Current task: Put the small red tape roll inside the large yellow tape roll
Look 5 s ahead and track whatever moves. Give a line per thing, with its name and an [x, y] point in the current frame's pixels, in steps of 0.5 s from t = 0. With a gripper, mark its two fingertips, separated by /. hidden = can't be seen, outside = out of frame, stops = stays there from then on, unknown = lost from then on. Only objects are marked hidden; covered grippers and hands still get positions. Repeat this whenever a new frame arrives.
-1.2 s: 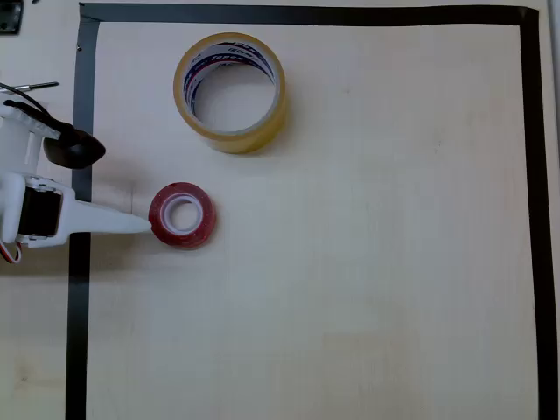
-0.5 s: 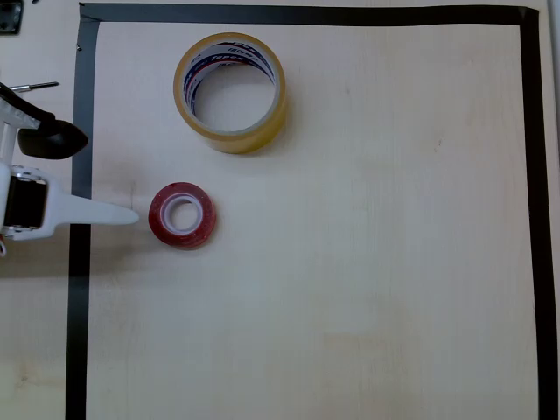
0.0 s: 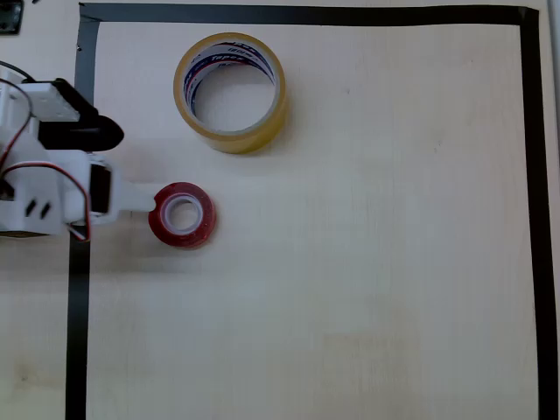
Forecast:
small red tape roll: [182, 214] [182, 214] [182, 214] [182, 214] [182, 214] [181, 213] [147, 208] [152, 218] [181, 199] [208, 112] [232, 83]
gripper: [113, 207]/[144, 208] [141, 207]/[170, 208] [151, 199]/[179, 199] [152, 206]/[178, 206] [153, 207]/[176, 207] [149, 207]/[172, 207] [100, 214]/[124, 215] [118, 223]/[129, 224] [153, 219]/[165, 220] [171, 105]/[183, 101] [199, 91]/[210, 86]

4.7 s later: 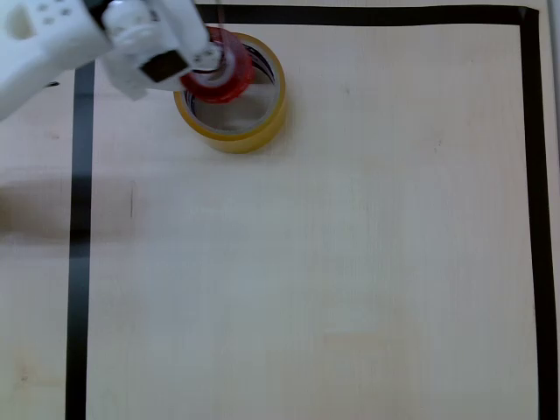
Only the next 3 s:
small red tape roll: [216, 65] [243, 95] stops
gripper: [185, 87]/[196, 82] [203, 98]/[225, 90] [226, 81]/[253, 69] [149, 187]/[164, 188] [129, 226]/[142, 233] [118, 224]/[120, 225] [118, 224]/[118, 224]

